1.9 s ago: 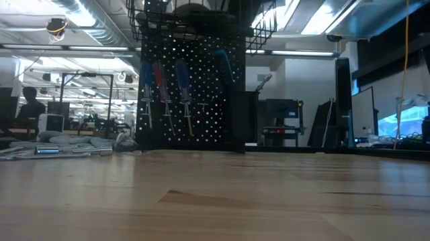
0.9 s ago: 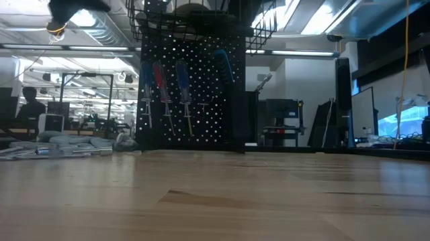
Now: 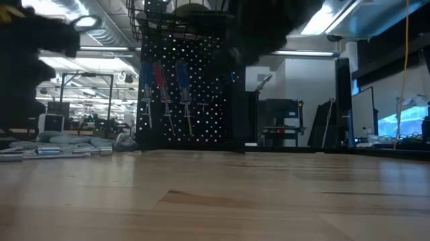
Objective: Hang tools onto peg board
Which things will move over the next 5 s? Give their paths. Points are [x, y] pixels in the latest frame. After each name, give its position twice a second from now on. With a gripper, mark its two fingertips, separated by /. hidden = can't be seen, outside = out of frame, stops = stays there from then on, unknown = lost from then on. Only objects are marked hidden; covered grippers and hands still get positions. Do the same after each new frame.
left gripper: [5, 127]/[28, 126] [5, 150]/[23, 147] [5, 163]/[15, 159] outside outside outside [173, 8]/[177, 6] [173, 9]/[177, 6] [173, 9]/[177, 7] [169, 1]/[172, 0] [171, 1]/[168, 0]
right gripper: [210, 72]/[215, 64] [216, 91]/[220, 82] [215, 95]/[218, 87] [193, 40]/[197, 32] [187, 10]/[191, 4] [182, 9]/[187, 2] [174, 13]/[179, 4] [173, 13]/[178, 5] [172, 13]/[177, 5] [178, 12]/[181, 5] [185, 16]/[188, 9]

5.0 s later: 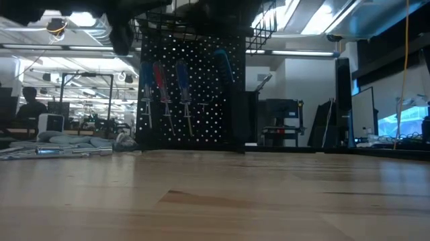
left gripper: [171, 1]/[168, 0] [169, 1]/[167, 0] [168, 1]/[165, 0] [169, 1]/[166, 0] [146, 8]/[144, 6] [109, 89]/[110, 81] [99, 120]/[101, 110] [99, 120]/[101, 110] [98, 120]/[101, 110] [82, 116]/[89, 111] [30, 142]/[46, 139]
right gripper: [185, 16]/[188, 9] outside [178, 11]/[181, 3] [180, 11]/[183, 3] outside outside outside outside outside outside [261, 48]/[263, 29]

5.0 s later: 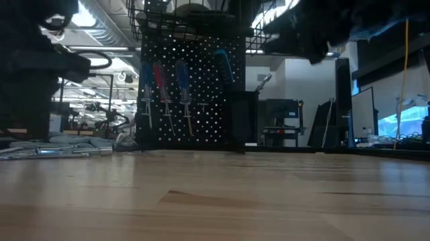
left gripper: [30, 142]/[46, 139] [42, 155]/[48, 151] [42, 155]/[48, 152] outside outside outside outside outside [138, 41]/[146, 25] [134, 47]/[137, 32] [118, 71]/[122, 59]

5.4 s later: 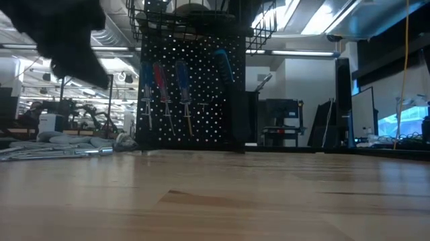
chrome ratchet: [94, 151] [94, 151] [95, 151] [95, 143] [103, 118] [138, 36] [149, 3] [150, 3] [151, 4] hidden hidden
left gripper: [105, 89]/[110, 80] [87, 143]/[93, 139] [93, 157]/[100, 153] [97, 147]/[103, 144] [108, 122]/[114, 118] [142, 51]/[146, 46] outside outside outside [126, 48]/[130, 44] [126, 48]/[130, 44]
right gripper: outside [281, 51]/[277, 48] [279, 78]/[275, 74] [277, 80]/[272, 75] [262, 71]/[259, 66] [209, 30]/[211, 21] [187, 18]/[188, 10] [188, 18]/[189, 10] [189, 19]/[191, 11] outside outside

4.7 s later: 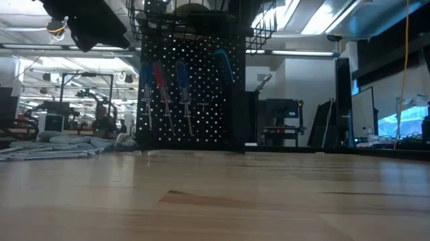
silver wrench: [55, 155] [55, 155] [55, 155] [55, 155] [55, 155] [55, 155] [55, 155] [59, 154] [73, 155] [78, 155] [106, 157]
left gripper: [126, 48]/[130, 44] [126, 48]/[129, 44] [118, 56]/[121, 52] [92, 83]/[97, 79] [71, 116]/[76, 113] [67, 144]/[71, 141] [52, 155]/[58, 153] [58, 155]/[66, 153] [91, 140]/[97, 138] [100, 148]/[106, 146] [130, 156]/[136, 153]
right gripper: outside outside outside outside [289, 25]/[290, 16] [272, 66]/[273, 51] [271, 70]/[271, 57] [271, 70]/[271, 57] [271, 70]/[270, 57] stops

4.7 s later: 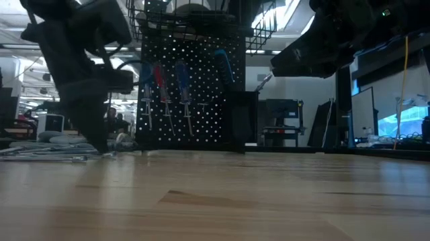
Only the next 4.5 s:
silver wrench: [79, 155] [124, 158] [135, 157] [138, 156] [140, 155] [141, 155] [141, 155] [163, 103] [186, 51] [191, 39]
left gripper: [101, 154]/[107, 152] [148, 157]/[155, 154] [148, 149]/[155, 145] [136, 138]/[143, 134] [124, 127]/[130, 123] [125, 142]/[131, 139] [124, 161]/[130, 158] [147, 112]/[153, 107] [180, 58]/[185, 53] [189, 46]/[194, 40]
right gripper: [272, 72]/[271, 61] [272, 72]/[271, 60] [244, 96]/[241, 87] [208, 127]/[204, 120] [173, 157]/[167, 153] [172, 157]/[167, 152] [172, 157]/[167, 152] [237, 105]/[232, 100] [237, 65]/[230, 52] [206, 51]/[195, 32]

